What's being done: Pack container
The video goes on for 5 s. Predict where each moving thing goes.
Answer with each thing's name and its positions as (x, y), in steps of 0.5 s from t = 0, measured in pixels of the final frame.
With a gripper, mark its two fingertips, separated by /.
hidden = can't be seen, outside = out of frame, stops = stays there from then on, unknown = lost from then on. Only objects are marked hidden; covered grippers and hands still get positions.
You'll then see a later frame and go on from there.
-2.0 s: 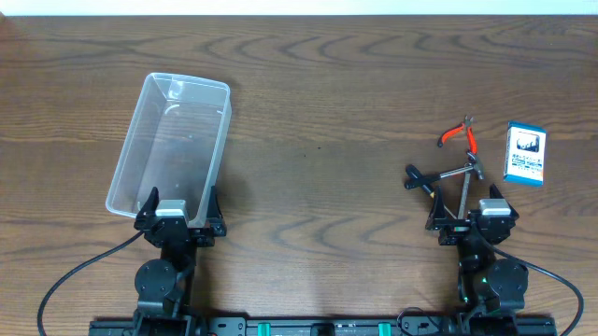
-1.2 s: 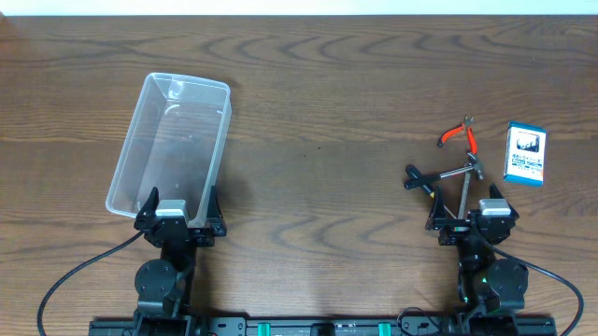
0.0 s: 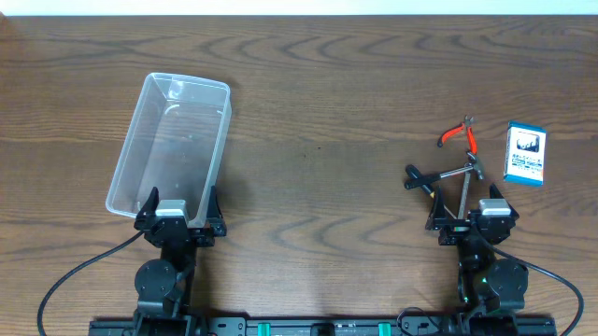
clear plastic container: (170, 149) (170, 149) (170, 149) (170, 149) (170, 149) (170, 149) (170, 149) (170, 149) (170, 149) (170, 149) (206, 156)
robot's left gripper: (162, 190)/(212, 189) (162, 190)/(212, 189) (162, 190)/(212, 189) (162, 190)/(212, 189) (162, 190)/(212, 189) (162, 190)/(212, 189) (143, 172)/(199, 169) (146, 135)/(203, 132) (152, 86)/(189, 81) (179, 98)/(183, 96) (252, 114)/(252, 114)
robot's right gripper: (438, 186)/(489, 185) (438, 186)/(489, 185) (438, 186)/(489, 185) (438, 186)/(489, 185) (438, 186)/(489, 185) (438, 186)/(489, 185) (435, 181)/(481, 180) (421, 168)/(467, 166) (421, 139)/(443, 139) stops

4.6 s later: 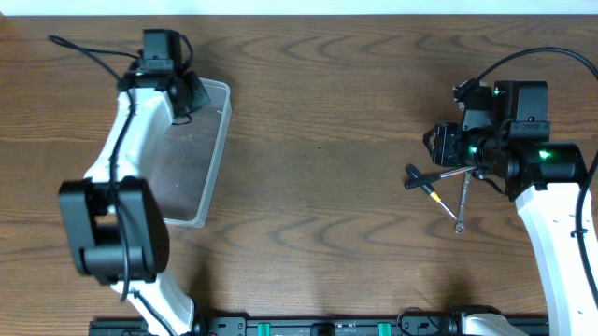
clear plastic container: (170, 149) (215, 158) (248, 165) (262, 169) (276, 174) (284, 175) (292, 174) (299, 174) stops
robot's left gripper: (190, 102)/(191, 102) (272, 123)/(273, 123) (345, 190)/(346, 190) (279, 133)/(290, 135) (184, 171)/(185, 170) (191, 180)/(192, 180) (213, 155)/(213, 154) (200, 153)/(201, 153) (221, 204)/(222, 204) (255, 234)/(256, 234) (267, 224)/(268, 225)

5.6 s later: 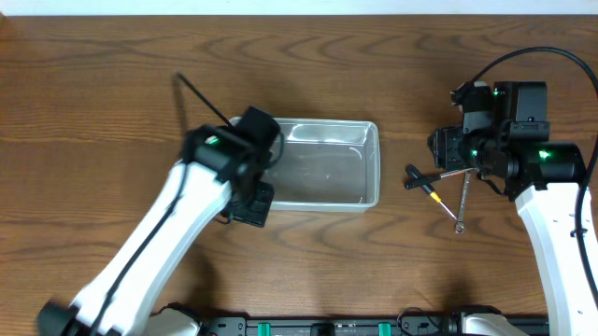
blue and white box: hidden (525, 154) (525, 154) (525, 154) (524, 154) (522, 152) (523, 151) (450, 89) (345, 114) (325, 145) (326, 158)
robot's left gripper: (229, 204)/(261, 215) (135, 166)/(189, 150) (137, 158)/(185, 140) (141, 158)/(189, 140) (142, 158)/(189, 140) (142, 158)/(190, 140) (142, 158)/(190, 140) (143, 158)/(190, 140) (133, 160)/(181, 140) (126, 162)/(174, 140) (126, 162)/(174, 141)
robot's right gripper: (429, 141)/(456, 139) (532, 108)/(589, 129) (525, 143)/(571, 162) (504, 155)/(546, 172) (501, 153)/(541, 170) (505, 155)/(536, 168) (504, 155)/(535, 168) (447, 87)/(481, 80) (334, 141)/(348, 113) (328, 166)/(340, 143) (330, 175)/(346, 145)

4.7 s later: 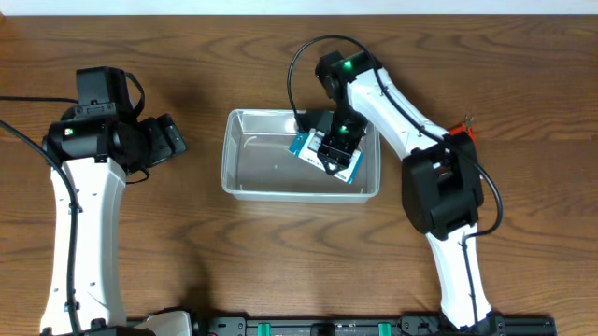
small black-handled hammer: hidden (446, 174) (446, 174) (446, 174) (446, 174) (446, 174) (446, 174) (446, 174) (447, 164) (449, 149) (438, 131)
robot's left gripper: (127, 162)/(174, 140) (126, 162)/(174, 141) (127, 164)/(174, 142) (127, 168)/(175, 147) (128, 173)/(176, 152) (129, 178)/(176, 157) stops
robot's right gripper: (331, 173)/(342, 151) (334, 153)/(353, 116) (438, 90)/(486, 116) (434, 127)/(464, 163) (433, 146)/(458, 182) (431, 152)/(453, 186) (436, 155)/(458, 186) (439, 160)/(457, 184) (444, 166)/(451, 176) (445, 169)/(446, 170) (447, 99)/(448, 99)

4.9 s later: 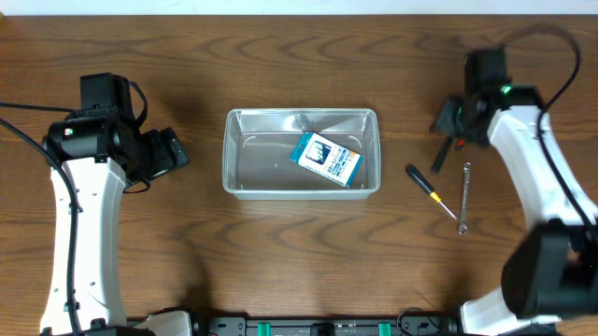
small black-handled hammer: (451, 136) (385, 111) (324, 137) (308, 154) (308, 152) stops
red-handled pliers: (454, 127) hidden (454, 127) (454, 127) (454, 127) (454, 127) (454, 127) (454, 127) (454, 129) (411, 89) (334, 109)
robot's right gripper: (452, 123)/(453, 124) (368, 108)/(369, 108) (316, 141)/(317, 140) (301, 155)/(316, 118) (421, 78)/(469, 70) (463, 106)/(505, 108) (449, 137)/(486, 140) (455, 136)/(471, 138) (462, 138)/(465, 138) (444, 83)/(447, 83) (326, 117)/(328, 114)

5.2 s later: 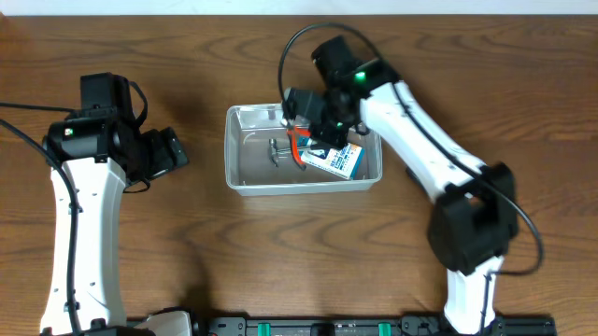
red-handled pliers: (301, 140) (300, 148) (298, 157) (297, 163) stops
black and yellow screwdriver: (430, 190) (430, 190) (430, 190) (430, 190) (430, 190) (430, 190) (430, 190) (430, 177) (431, 144) (433, 111) (320, 147)
robot's right gripper: (314, 139)/(315, 137) (317, 156)/(329, 131) (439, 94)/(497, 85) (446, 196)/(501, 196) (420, 202)/(462, 189) (419, 193)/(454, 172) (417, 193)/(446, 173) (416, 183)/(429, 173) (419, 178)/(421, 177) (411, 87)/(414, 85) (289, 145)/(290, 142)

